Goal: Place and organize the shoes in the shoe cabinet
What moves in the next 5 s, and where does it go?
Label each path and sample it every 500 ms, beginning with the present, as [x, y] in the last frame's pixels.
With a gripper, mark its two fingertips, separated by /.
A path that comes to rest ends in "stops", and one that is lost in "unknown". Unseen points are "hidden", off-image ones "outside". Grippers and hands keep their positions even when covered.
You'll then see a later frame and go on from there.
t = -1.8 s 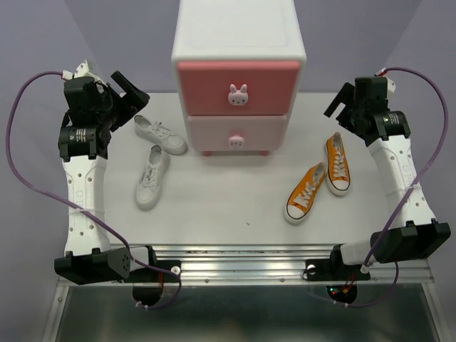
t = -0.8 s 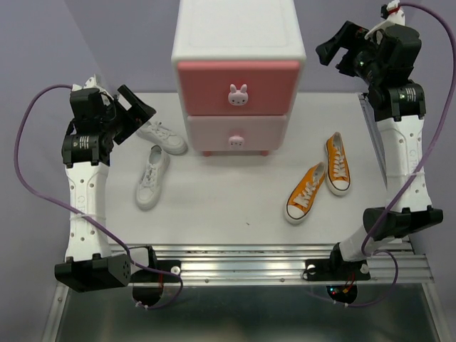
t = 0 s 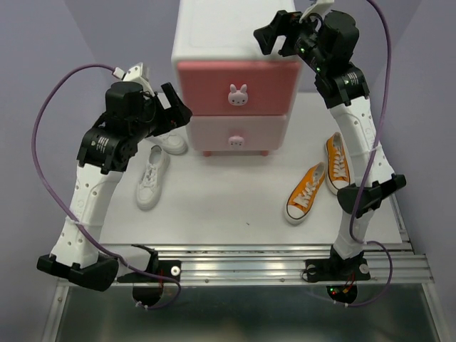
dark pink drawer with bunny knob: [238, 88] [238, 88] [238, 88] [238, 88] [238, 88] [238, 88] [236, 91] [235, 101] [238, 115] [238, 127] [235, 130]
robot's left gripper: [165, 120]/[191, 112] [208, 117]/[237, 114] [218, 108]/[247, 105] [230, 102]/[260, 100] [227, 98]/[256, 96] [230, 96]/[249, 94] [226, 105]/[245, 103] [226, 128]/[246, 127] [232, 162]/[253, 161] [232, 189]/[252, 189] [227, 191]/[247, 191]

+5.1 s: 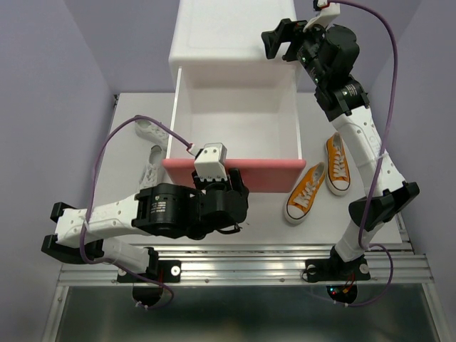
robot's left gripper: [227, 191]/[247, 191] [225, 197]/[256, 199] [231, 186]/[262, 190] [247, 183]/[278, 193] [206, 78]/[241, 75] [137, 48]/[166, 33] [136, 70]/[161, 53] [142, 83]/[166, 67] [145, 102]/[167, 86] [148, 115]/[170, 100] [148, 118]/[170, 103]
robot's right gripper: [261, 37]/[288, 33] [261, 36]/[288, 33] [261, 36]/[289, 32] [263, 36]/[291, 32] [263, 33]/[291, 32] [261, 27]/[288, 27] [272, 13]/[299, 19] [354, 28]/[375, 46] [335, 127]/[358, 142] [302, 174]/[326, 185] [297, 177]/[320, 188]

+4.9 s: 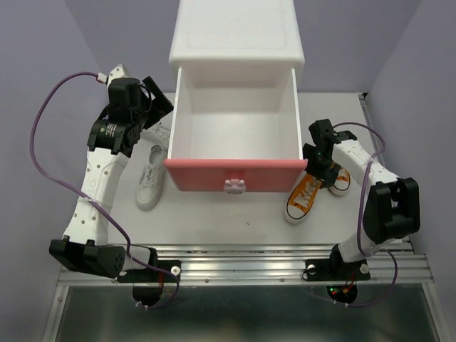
orange sneaker: [305, 193] [304, 193] [306, 183] [321, 121] [343, 49] [332, 12] [284, 10] [234, 39] [208, 89] [212, 105] [217, 115]
robot's left gripper: [148, 118]/[170, 103] [148, 119]/[170, 104] [148, 121]/[170, 106] [149, 123]/[171, 109] [151, 124]/[173, 109] [151, 123]/[173, 108] [152, 125]/[174, 110] [153, 128]/[174, 113] [152, 131]/[173, 115] stops
robot's right gripper: [298, 177]/[320, 187] [303, 180]/[315, 185] [310, 185]/[311, 185] [326, 116]/[327, 117] [357, 39]/[358, 39] outside outside [242, 27]/[242, 27] [212, 85]/[213, 85] [215, 103]/[215, 103] [219, 109]/[220, 109]

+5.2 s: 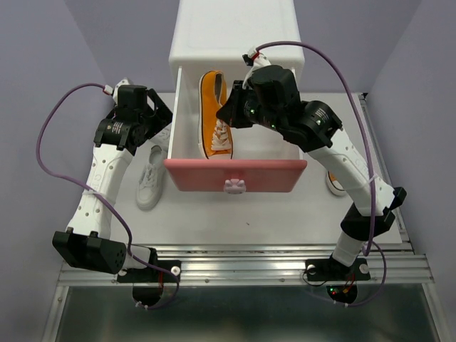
robot's right gripper: [219, 111]/[220, 111] [220, 117]/[220, 117] [217, 119]/[218, 119] [216, 118]/[216, 118] [216, 118]/[217, 118] [212, 117]/[213, 117] [214, 116]/[216, 116] [207, 109]/[220, 110] [192, 90]/[222, 90] [245, 17]/[278, 23] [360, 55]/[385, 71]

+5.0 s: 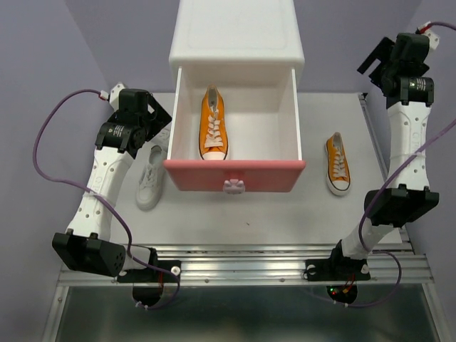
orange sneaker: [338, 164] [338, 164] [338, 164] [338, 164] [342, 152] [358, 94] [335, 20] [256, 26] [222, 78] [221, 108] [230, 117]
robot's left gripper: [146, 135]/[166, 118] [146, 143]/[167, 127] [146, 147]/[167, 131] [147, 148]/[168, 132] [147, 149]/[168, 134] [147, 150]/[168, 134] [146, 149]/[167, 133] [146, 149]/[168, 135] [147, 148]/[170, 135] stops
robot's right gripper: [362, 63]/[387, 79] [335, 146]/[361, 150] [324, 156]/[348, 159] [330, 162]/[344, 164] [338, 161]/[338, 161] [354, 104]/[356, 104] outside [251, 13]/[251, 14] [220, 80]/[221, 80] [222, 111]/[223, 111] [231, 122]/[232, 122]

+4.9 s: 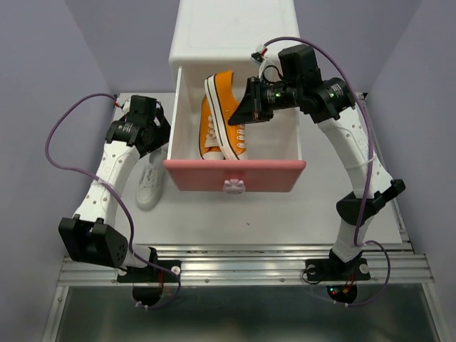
orange sneaker: [227, 117] [244, 117] [254, 120] [252, 121] [250, 122] [248, 123] [246, 125] [243, 125] [240, 124] [237, 124] [235, 123]
robot's left gripper: [147, 151]/[170, 139] [146, 151]/[169, 138] [146, 151]/[169, 138] [145, 151]/[168, 138] [145, 154]/[168, 142] [144, 158]/[168, 147] [143, 158]/[166, 147] [142, 159]/[165, 147] [140, 160]/[163, 149] stops
robot's right gripper: [228, 122]/[229, 122] [244, 120]/[245, 120] [253, 123]/[254, 123] [247, 124]/[248, 124] [247, 124]/[249, 124] [246, 124]/[247, 125] [244, 125]/[245, 125] [238, 124]/[241, 125] [235, 120]/[238, 120] [232, 119]/[235, 120] [227, 120]/[231, 121]

